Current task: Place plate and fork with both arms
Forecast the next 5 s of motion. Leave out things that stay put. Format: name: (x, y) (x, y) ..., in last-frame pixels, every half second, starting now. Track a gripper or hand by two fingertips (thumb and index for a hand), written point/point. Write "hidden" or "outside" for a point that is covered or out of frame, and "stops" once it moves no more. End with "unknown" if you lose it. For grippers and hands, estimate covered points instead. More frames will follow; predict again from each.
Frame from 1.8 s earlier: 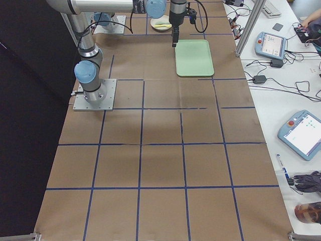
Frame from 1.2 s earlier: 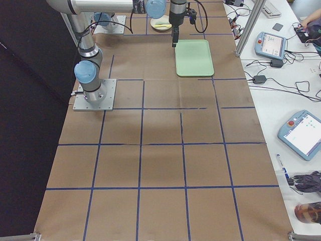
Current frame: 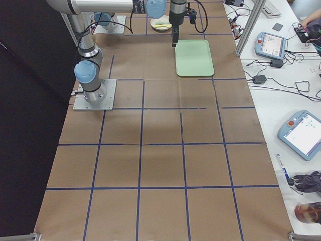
white round plate: (162, 23) (162, 23) (162, 23) (162, 23) (162, 23) (162, 23) (162, 23) (161, 23) (161, 22) (164, 23) (174, 25)
yellow plastic fork: (162, 26) (162, 26) (162, 26) (162, 26) (162, 26) (162, 26) (162, 26) (162, 26) (162, 25) (165, 26) (174, 28)
pale green spoon: (163, 23) (163, 23) (163, 23) (163, 23) (163, 23) (163, 23) (163, 23) (162, 23) (162, 22) (165, 23) (175, 25)
robot's left gripper: outside/(167, 0) outside outside/(158, 1) (159, 5)/(158, 9) (161, 11)/(161, 15) (161, 13)/(160, 16) (161, 15)/(161, 17) (161, 16)/(161, 17) (161, 16)/(161, 16) (161, 13)/(161, 14) (166, 11)/(166, 11)

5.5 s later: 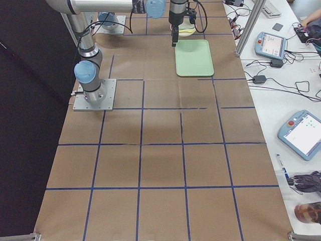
white round plate: (183, 28) (189, 38) (194, 48) (197, 53) stops
yellow plastic fork: (184, 31) (189, 42) (195, 53) (197, 58) stops
pale green spoon: (185, 28) (190, 38) (196, 49) (198, 54) stops
human hand: (304, 27)/(300, 27) (304, 27)/(300, 27) (304, 27)/(300, 27) (304, 27)/(300, 27) (304, 27)/(300, 27) (304, 27)/(300, 27) (304, 27)/(300, 27) (304, 27)/(300, 27) (304, 27)/(300, 27) (303, 23)/(300, 23) (303, 19)/(299, 17)
robot's left gripper: (179, 18)/(179, 18) (193, 34)/(193, 34) (197, 43)/(197, 44) (195, 45)/(195, 45) (193, 39)/(193, 41) (185, 7)/(185, 14) outside outside/(162, 4) stops
robot's right gripper: (173, 36)/(174, 46) (173, 36)/(174, 46) (173, 37)/(174, 46) (173, 37)/(174, 47) (173, 37)/(174, 46) (174, 36)/(174, 46) (176, 37)/(176, 47) (184, 36)/(184, 46) (197, 33)/(198, 42) (200, 38)/(201, 46) (198, 45)/(199, 50)

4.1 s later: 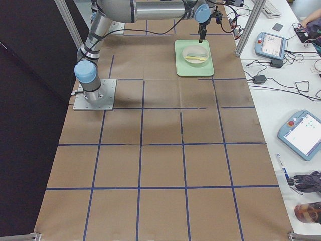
human hand: (304, 27)/(300, 27) (303, 22)/(300, 21) (303, 18)/(299, 16) (302, 14)/(298, 11) (307, 16)/(303, 13) (311, 19)/(308, 16) stops
robot's right gripper: (199, 34)/(200, 43) (200, 40)/(200, 47) (198, 46)/(199, 51) (196, 50)/(196, 54) (195, 54)/(195, 57) (194, 55)/(195, 59) (195, 56)/(195, 59) (194, 57)/(195, 60) (195, 57)/(195, 60) (196, 58)/(196, 59) (197, 57)/(197, 58)

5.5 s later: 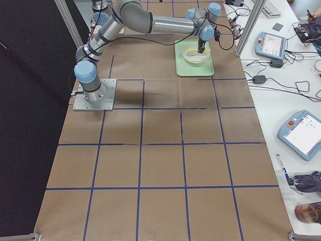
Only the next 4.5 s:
yellow plastic fork: (199, 51) (200, 57) (200, 64) (199, 69) stops
robot's right gripper: (198, 53)/(198, 54) (201, 59)/(201, 60) (198, 68)/(198, 69) (198, 69)/(198, 70) (201, 61)/(201, 69) (202, 53)/(204, 62) (190, 47)/(192, 57) (178, 37)/(179, 47) (175, 36)/(176, 46) (172, 38)/(172, 48)

